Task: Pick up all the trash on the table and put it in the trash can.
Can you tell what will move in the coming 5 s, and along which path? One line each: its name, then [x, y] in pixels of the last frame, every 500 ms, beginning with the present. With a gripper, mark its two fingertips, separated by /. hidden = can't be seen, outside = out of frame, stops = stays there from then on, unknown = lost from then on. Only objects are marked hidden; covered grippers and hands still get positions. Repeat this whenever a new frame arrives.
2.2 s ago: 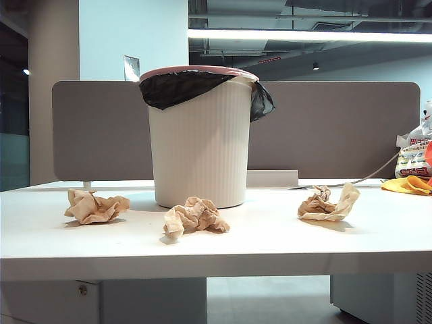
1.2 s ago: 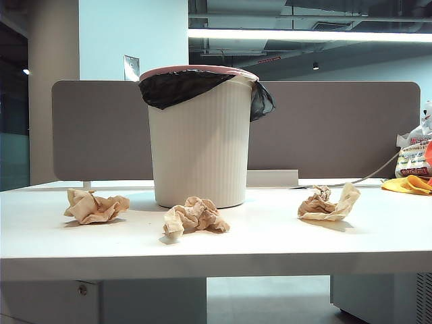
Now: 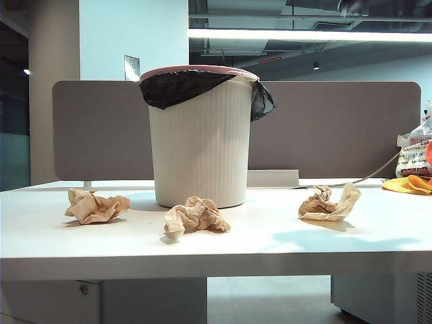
crumpled beige and brown paper: [329, 205] [329, 205] [329, 205] [330, 205] [328, 170] [294, 20] hidden [213, 55] [211, 54] [233, 65] [236, 69]
robot's left gripper: outside outside [107, 46]/[146, 15] [136, 60]/[181, 20] [132, 61]/[177, 26] outside outside outside [120, 2]/outside [114, 15]/[158, 3] outside
robot's right gripper: [344, 10]/[346, 11] [309, 103]/[326, 104] [307, 192]/[354, 187] [302, 223]/[347, 218] [322, 183]/[324, 183] outside outside [217, 56]/[219, 57] [201, 46]/[228, 56] [220, 65]/[248, 55] [211, 20]/[244, 18]

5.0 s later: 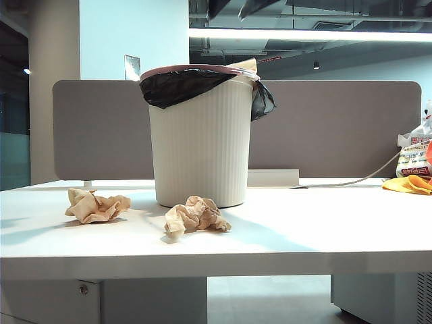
crumpled brown paper: [196, 217] [196, 217] [196, 217] [196, 217] [196, 217] [196, 217] [199, 216] [201, 153] hidden [200, 48] hidden
robot's left gripper: outside outside outside outside outside outside [60, 8]/outside outside outside outside outside
robot's right gripper: [213, 16]/[245, 14] outside/[258, 7] outside outside [222, 7]/[266, 40] [178, 165]/[225, 170] [173, 231]/[221, 219] [196, 162]/[199, 162] outside outside [187, 39]/[204, 42]

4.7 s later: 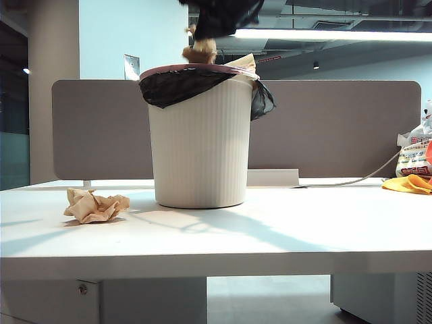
robot's right gripper: [195, 37]/[196, 37] [180, 41]/[212, 46] outside outside outside [116, 10]/[162, 34] [76, 118]/[119, 122] [73, 167]/[114, 164] [72, 202]/[115, 199] [99, 202]/[100, 201] [102, 106]/[106, 107]

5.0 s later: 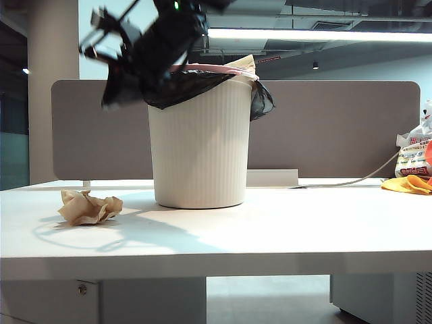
crumpled brown paper: [90, 209] [90, 209] [90, 202] [95, 112] hidden [193, 31] [182, 55] stops
robot's left gripper: outside outside outside outside outside outside outside outside outside outside [30, 79]/[32, 77]
robot's right gripper: [102, 105]/[106, 106] [87, 166]/[125, 167] [82, 212]/[128, 210] [108, 151]/[110, 151] outside [206, 28]/[208, 28] [192, 34]/[226, 39] outside outside outside [399, 58]/[401, 59]

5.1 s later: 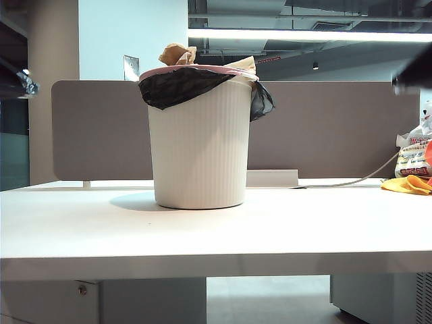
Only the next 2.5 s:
robot's left gripper: [29, 88]/[32, 86] [23, 141]/[26, 140] [22, 149]/[25, 148] outside outside outside
robot's right gripper: [399, 81]/[402, 83] [420, 171]/[422, 171] [431, 203]/outside outside outside outside

